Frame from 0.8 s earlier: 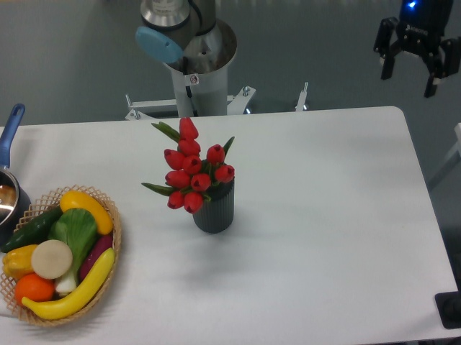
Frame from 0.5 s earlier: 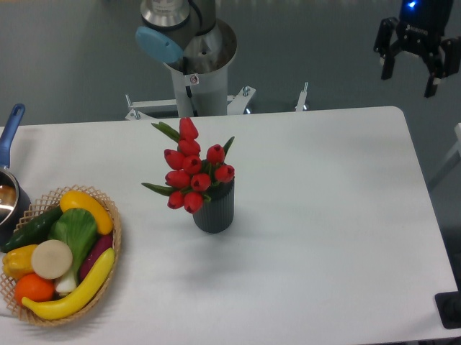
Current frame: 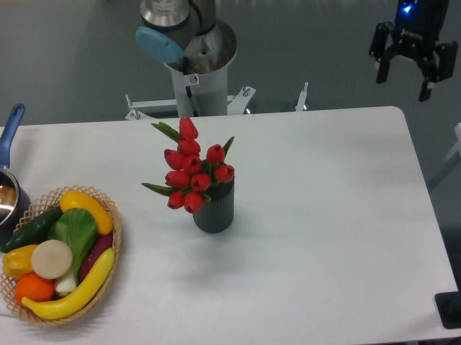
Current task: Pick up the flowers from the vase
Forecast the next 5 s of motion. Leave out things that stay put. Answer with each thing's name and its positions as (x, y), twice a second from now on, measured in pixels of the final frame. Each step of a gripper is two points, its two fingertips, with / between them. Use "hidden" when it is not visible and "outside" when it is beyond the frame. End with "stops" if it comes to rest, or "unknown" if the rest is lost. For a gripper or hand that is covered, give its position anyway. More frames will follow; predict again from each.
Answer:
gripper: (423, 98)/(382, 82) (408, 114)/(360, 101) (352, 152)/(305, 135) (306, 163)/(264, 143) (261, 168)/(226, 144) (240, 163)/(208, 138) (225, 168)/(195, 141) (222, 175)/(192, 148) (219, 193)/(191, 164) (214, 193)/(193, 172) (212, 191)/(199, 177)

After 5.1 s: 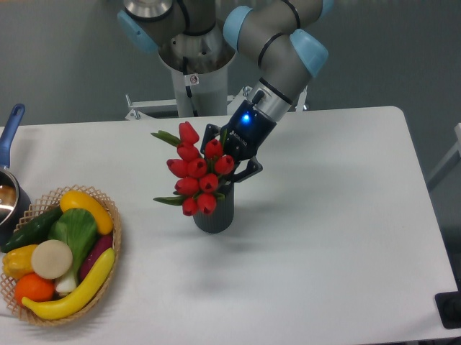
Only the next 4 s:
red tulip bouquet: (200, 172) (208, 166) (211, 153) (209, 133) (229, 112) (249, 91) (327, 108) (386, 145) (404, 153)
dark ribbed vase: (214, 196) (220, 195) stops
gripper: (213, 190)/(200, 178) (219, 186)/(205, 173) (221, 176)/(204, 164) (214, 158)/(196, 146) (220, 137)/(200, 125) (259, 123)/(235, 113) (324, 132)/(298, 123) (383, 173)/(357, 164) (398, 179)/(372, 170)

